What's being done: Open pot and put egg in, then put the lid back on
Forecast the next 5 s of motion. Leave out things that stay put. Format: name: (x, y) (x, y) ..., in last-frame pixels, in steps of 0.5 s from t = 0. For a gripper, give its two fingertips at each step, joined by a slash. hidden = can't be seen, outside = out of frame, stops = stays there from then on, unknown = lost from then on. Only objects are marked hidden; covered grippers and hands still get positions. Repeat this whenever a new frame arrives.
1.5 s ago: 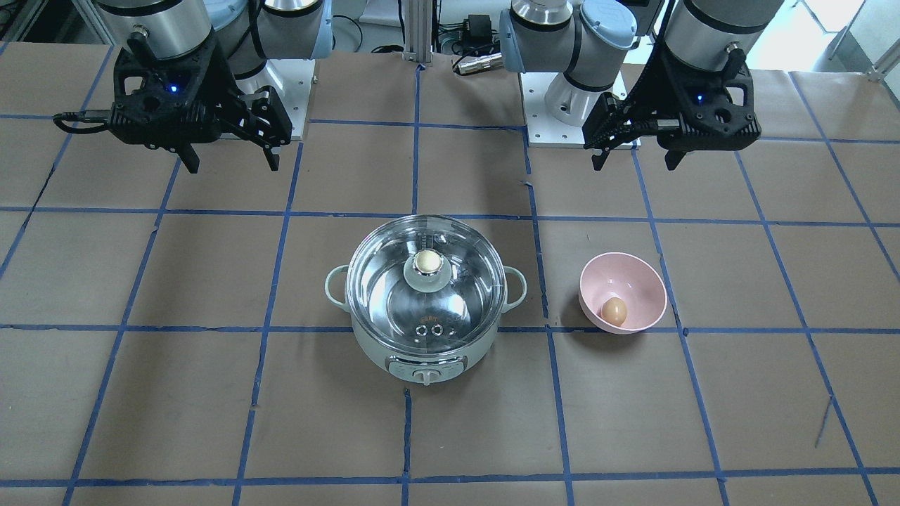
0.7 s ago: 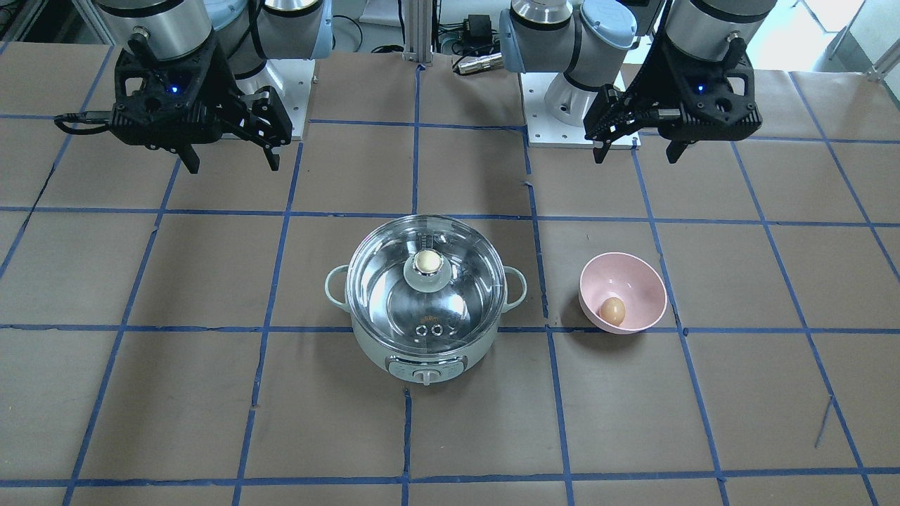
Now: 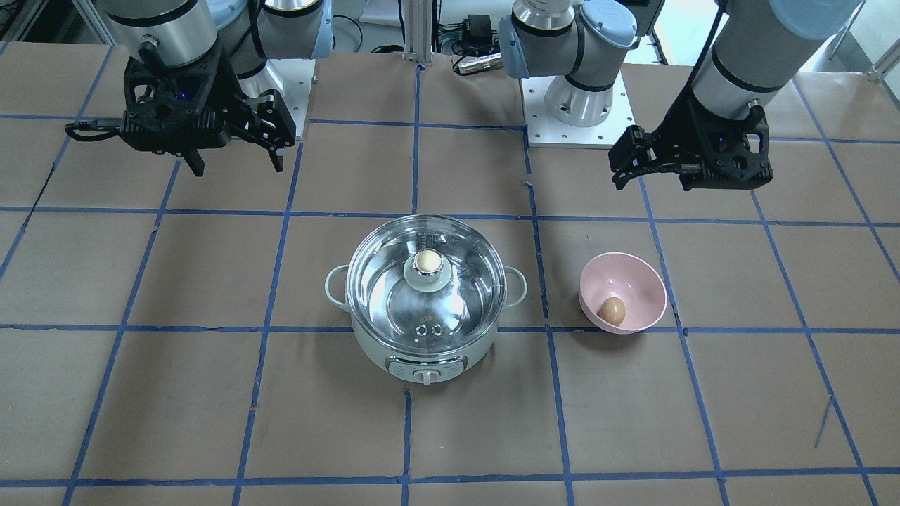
glass pot lid with knob: (426, 281) (426, 281) (426, 281) (426, 281) (426, 281) (426, 281) (425, 279) (424, 278) (381, 259) (297, 224) (215, 190)
robot's left gripper: (680, 185)/(619, 184) (695, 212)/(638, 213) (689, 231)/(635, 230) (684, 258)/(631, 257) (677, 273)/(625, 271) (669, 279)/(617, 274) (662, 292)/(611, 285) (658, 293)/(608, 286) (655, 295)/(606, 289) (649, 302)/(600, 295) (646, 306)/(598, 298)
robot's right gripper: (279, 172)/(206, 176) (295, 193)/(222, 199) (385, 241)/(318, 249) (450, 263)/(388, 266) (454, 268)/(395, 271) (455, 273)/(401, 277) (447, 275)/(413, 278) (446, 274)/(414, 277) (398, 232)/(362, 232) (249, 183)/(210, 179) (231, 176)/(192, 171)

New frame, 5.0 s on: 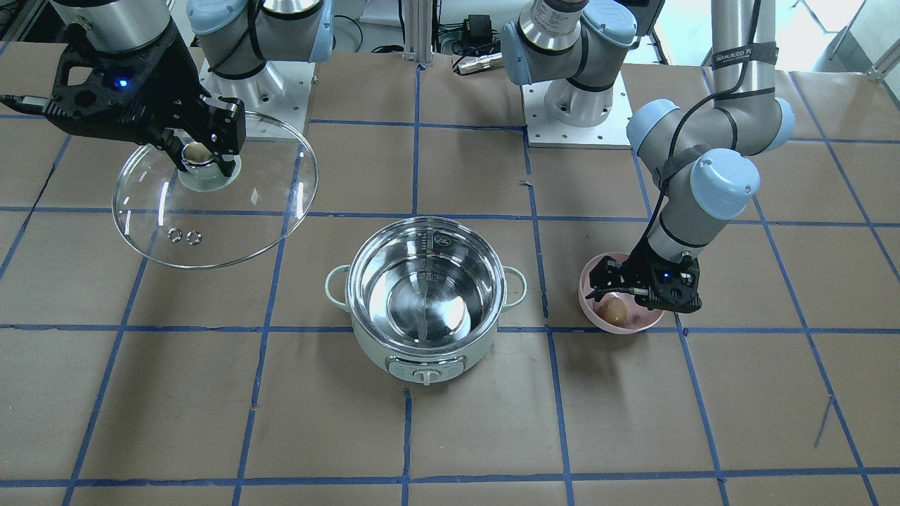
brown egg: (613, 311) (613, 311) (613, 311) (613, 311) (614, 311) (614, 311) (616, 310) (625, 308) (634, 305) (590, 294) (548, 291)
robot's left gripper: (646, 306)/(598, 298) (643, 307)/(596, 300) (640, 312)/(593, 305) (635, 314)/(591, 309) (632, 315)/(592, 310) (623, 315)/(599, 313) (624, 315)/(600, 313) (631, 317)/(607, 315) (643, 306)/(617, 304) (619, 289)/(590, 289) (529, 291)/(500, 292)

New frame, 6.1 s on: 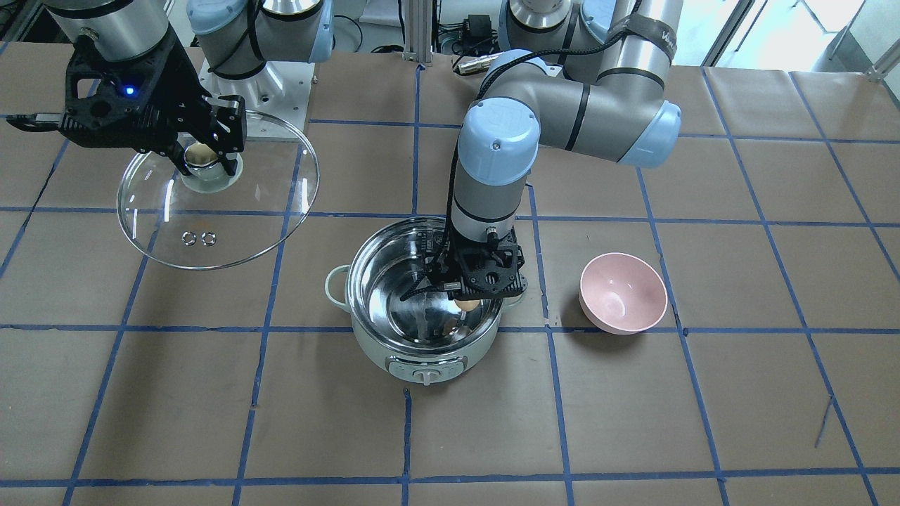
glass pot lid with knob: (218, 190) (218, 190) (218, 191) (219, 194) (220, 197) (243, 208) (321, 237) (399, 267) (437, 282) stops
brown egg: (467, 297) (464, 302) (464, 306) (469, 311) (473, 315) stops
robot's left gripper: (481, 293)/(453, 296) (479, 300)/(451, 302) (479, 304)/(451, 306) (483, 305)/(453, 307) (502, 301)/(445, 305) (532, 295)/(471, 300) (621, 254)/(559, 260) (677, 177)/(609, 182) (666, 169)/(599, 171) (668, 166)/(600, 166) (674, 164)/(606, 166)
robot's right gripper: (233, 175)/(193, 175) (234, 175)/(194, 175) (234, 175)/(194, 175) (234, 175)/(194, 176) (233, 178)/(193, 179) (258, 208)/(218, 209) (369, 253)/(332, 252) (444, 270)/(410, 268) (460, 275)/(428, 275) stops

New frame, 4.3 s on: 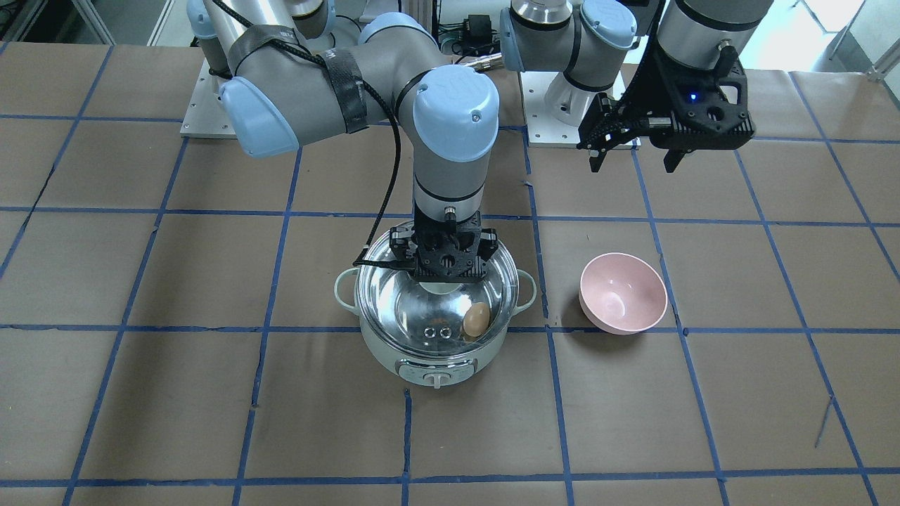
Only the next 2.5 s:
robot's right gripper: (457, 278)/(426, 277) (456, 281)/(425, 280) (460, 280)/(422, 279) (418, 239)/(352, 235) (300, 187)/(226, 180) (277, 182)/(202, 177)

